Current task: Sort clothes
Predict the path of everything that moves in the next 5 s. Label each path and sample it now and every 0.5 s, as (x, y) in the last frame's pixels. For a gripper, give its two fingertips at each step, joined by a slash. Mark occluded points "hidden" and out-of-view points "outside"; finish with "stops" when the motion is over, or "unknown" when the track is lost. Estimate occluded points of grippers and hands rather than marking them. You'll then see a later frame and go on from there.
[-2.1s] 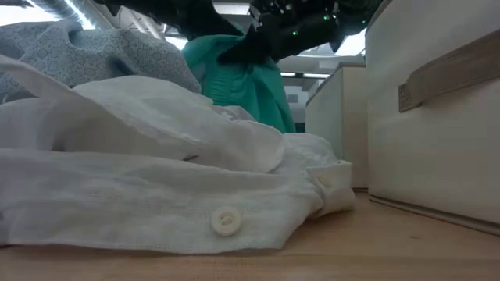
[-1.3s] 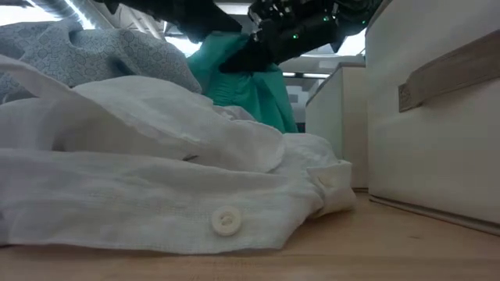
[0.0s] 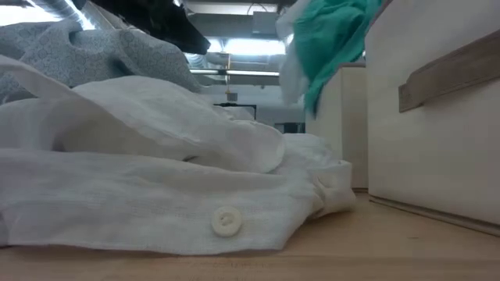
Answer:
green and white shirt: (332, 43) (359, 31) (360, 44) (361, 56) hidden hidden hidden hidden hidden hidden hidden
robot's left gripper: (207, 51)/(210, 47) (207, 51)/(210, 47) (207, 50)/(211, 45) (207, 50)/(211, 46) (207, 51)/(210, 46) (206, 52)/(210, 47) (209, 57)/(212, 53) (211, 57)/(215, 53) (211, 57)/(215, 53) (211, 57)/(215, 53) (208, 65)/(213, 61)
robot's right gripper: outside outside (375, 11)/(376, 11) (377, 72)/(378, 72) (383, 122)/(383, 123) (371, 151)/(372, 152) (365, 171)/(366, 171) (360, 170)/(363, 172) (364, 130)/(368, 135) (372, 100)/(377, 105) (372, 63)/(377, 70)

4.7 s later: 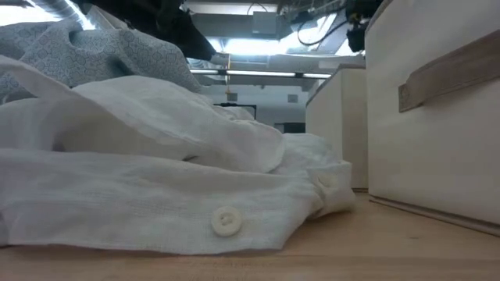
teal blue cloth: hidden hidden hidden hidden hidden hidden hidden (235, 106) (244, 94) (246, 90) (241, 87)
robot's left gripper: (211, 57)/(215, 53) (207, 79)/(213, 77) (183, 124)/(193, 126) (172, 158)/(182, 162) (171, 180)/(179, 182) (178, 177)/(178, 177) (203, 126)/(203, 126) (223, 79)/(224, 79) (228, 69)/(229, 69) (231, 64)/(231, 64) (235, 54)/(235, 54)
robot's right gripper: (372, 85)/(377, 90) (369, 51)/(373, 58) (360, 56)/(363, 64) (358, 68)/(360, 75) (358, 68)/(360, 75) (358, 68)/(360, 75) (358, 67)/(360, 74) (329, 28)/(328, 38) (283, 27)/(282, 37) (253, 45)/(254, 63) (239, 70)/(242, 80)

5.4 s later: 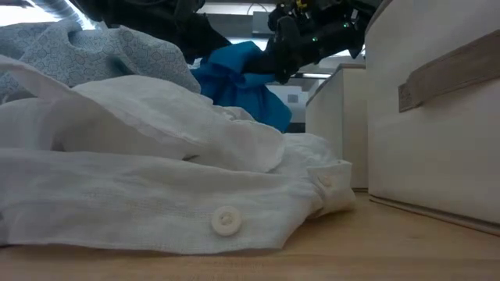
teal blue cloth: (241, 87) (241, 87) (262, 59) (326, 45) (352, 55) hidden hidden hidden hidden hidden hidden
robot's left gripper: (236, 51)/(236, 51) (235, 55)/(236, 51) (209, 52)/(210, 48) (200, 75)/(201, 71) (198, 91)/(199, 87) (200, 86)/(202, 81) stops
robot's right gripper: (240, 72)/(241, 75) (241, 74)/(241, 74) (271, 24)/(271, 25) (341, 1)/(341, 1) (373, 49)/(374, 49) (366, 109)/(367, 110) (363, 146)/(364, 146) (357, 159)/(358, 159) (352, 137)/(358, 139) (358, 104)/(364, 107) (356, 80)/(362, 85)

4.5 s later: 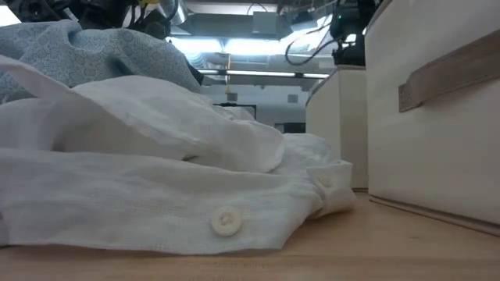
gray patterned shirt: (94, 70) (94, 70) (94, 70) (94, 70) (94, 70) (93, 69) (95, 69) (110, 73) (121, 73) (128, 75) (136, 78)
robot's left gripper: (201, 84)/(203, 79) (201, 84)/(203, 79) (203, 71)/(200, 63) (187, 77)/(183, 70) (141, 42)/(130, 26) (32, 35)/(1, 1) outside (107, 96)/(96, 86) (140, 87)/(131, 80) (145, 79)/(135, 72) (133, 77)/(122, 69)
robot's right gripper: (358, 104)/(364, 107) (356, 80)/(362, 85) (303, 27)/(301, 37) (264, 29)/(261, 41) (198, 42)/(199, 55) (147, 42)/(153, 59) (138, 64)/(148, 78) (136, 66)/(146, 81) (120, 73)/(132, 84) (117, 88)/(126, 94) (127, 97)/(130, 99)

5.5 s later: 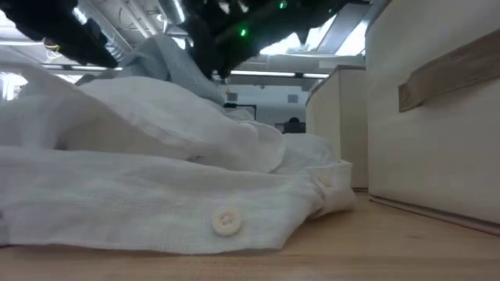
gray patterned shirt: (156, 80) (199, 70) (238, 68) (277, 67) (312, 44) (365, 30) (366, 33) (358, 44) (357, 61) (356, 69) (355, 70)
robot's left gripper: (114, 68)/(100, 59) (119, 74)/(110, 68) (121, 74)/(113, 68) (122, 74)/(114, 68) (126, 72)/(120, 67) (129, 70)/(124, 66) stops
robot's right gripper: (162, 87)/(163, 87) (202, 30)/(202, 30) outside outside outside outside outside (357, 2)/(357, 2) (350, 70)/(351, 70) (355, 120)/(357, 121) (360, 152)/(361, 153)

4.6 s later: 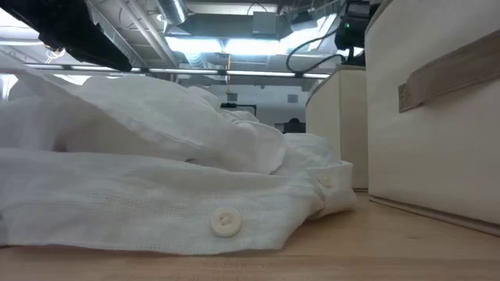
gray patterned shirt: (355, 70) (355, 70) (355, 70) (356, 69) (356, 68) (356, 66) (354, 61) (352, 56) (357, 53) (361, 50) (352, 48)
robot's left gripper: (131, 68)/(127, 64) (131, 70)/(127, 67) (133, 78)/(129, 76) (133, 79)/(129, 76) (132, 79)/(129, 77) (133, 78)/(129, 76) (133, 78)/(129, 76) (133, 77)/(129, 75) (138, 70)/(134, 67) (138, 70)/(134, 67) (146, 63)/(143, 60)
robot's right gripper: (354, 127)/(357, 128) (362, 158)/(364, 158) (359, 160)/(361, 161) (350, 139)/(357, 142) (354, 103)/(363, 108) (344, 56)/(354, 64) (293, 35)/(301, 44) (344, 20)/(350, 31) (380, 11)/(389, 24) outside/(346, 4) outside/(322, 14)

